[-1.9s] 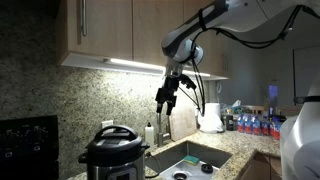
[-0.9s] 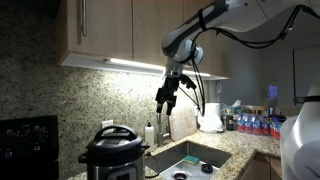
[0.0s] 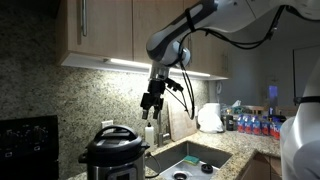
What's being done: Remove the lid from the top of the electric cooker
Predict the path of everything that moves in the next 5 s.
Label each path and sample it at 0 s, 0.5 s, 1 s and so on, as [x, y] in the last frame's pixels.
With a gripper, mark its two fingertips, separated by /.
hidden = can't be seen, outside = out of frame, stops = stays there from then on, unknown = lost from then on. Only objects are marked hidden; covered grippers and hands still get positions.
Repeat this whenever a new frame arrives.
black cooker lid: [115, 142] [115, 142] [115, 142] [115, 142] [115, 142] [115, 142] [115, 142] [115, 142] [115, 142] [116, 142] [122, 133]
gripper: [155, 119]/[145, 119] [145, 120]/[134, 125] [132, 120]/[121, 132] [124, 113]/[115, 129] [124, 113]/[116, 132] [122, 113]/[115, 132] [125, 113]/[118, 131] [126, 115]/[121, 128] [122, 126]/[120, 130] [121, 128]/[121, 130] [129, 119]/[128, 121]

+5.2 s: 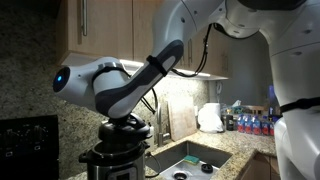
black cooker lid: [125, 129] [128, 129] [139, 129] [154, 128] [166, 132] [176, 136] [184, 136] [191, 134] [194, 131] [195, 130] [195, 135]
gripper: [132, 114]/[131, 116] [135, 114]/[134, 115] [145, 115]/[144, 117] [160, 115]/[160, 116] [173, 119]/[172, 120] [183, 123]/[182, 125] [191, 125]/[191, 126] [197, 123]/[196, 125] [199, 121]/[199, 122] [201, 120]/[200, 121] [201, 124]/[200, 125]

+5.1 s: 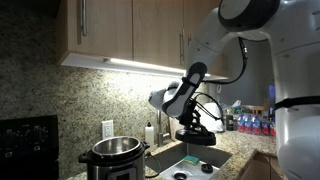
black cooker lid: [195, 136] [199, 137] [204, 136] [210, 134] [213, 134] [212, 139] [215, 137] [221, 136] [226, 136] [230, 136] [230, 140]
gripper: [201, 125]/[200, 126] [203, 128]/[203, 129] [210, 123]/[209, 125] [217, 124]/[217, 125] [218, 124]/[217, 125] [217, 130]/[216, 131] [220, 128]/[219, 129] [226, 126]/[225, 127] [231, 127]/[231, 128] [236, 127]/[235, 128] [235, 130]/[234, 131]

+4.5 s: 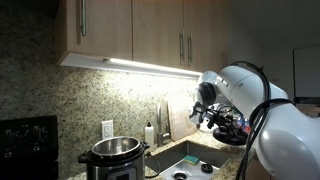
black cooker lid: [230, 136] [230, 140] [232, 143] [236, 143] [239, 145] [239, 146] [238, 147] stops
gripper: [236, 127]/[235, 128] [235, 129]/[234, 130] [237, 135]/[236, 136] [242, 134]/[242, 135] [245, 135]/[245, 136] [244, 135]/[244, 136] [246, 133]/[244, 137] [247, 133]/[245, 137] [245, 133]/[245, 135] stops

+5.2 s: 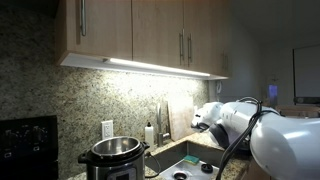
black cooker lid: [237, 148] [236, 148] [236, 147] [235, 147] [235, 147] [235, 147] [235, 147] [234, 146] [230, 145] stops
gripper: [245, 135]/[244, 137] [242, 138]/[241, 140] [241, 138]/[240, 139] [239, 137]/[238, 139] [239, 138]/[238, 140] [239, 138]/[238, 140] [238, 138]/[237, 140] [239, 134]/[235, 139] [236, 132]/[230, 138] stops

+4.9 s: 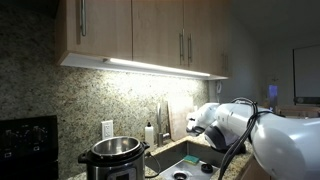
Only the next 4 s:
gripper: [235, 130]/[230, 138] [231, 129]/[227, 137] [227, 128]/[223, 135] [223, 124]/[218, 131] [227, 119]/[221, 126] [241, 116]/[235, 124] [249, 114]/[241, 121] [257, 112]/[248, 117] [260, 109]/[250, 113]

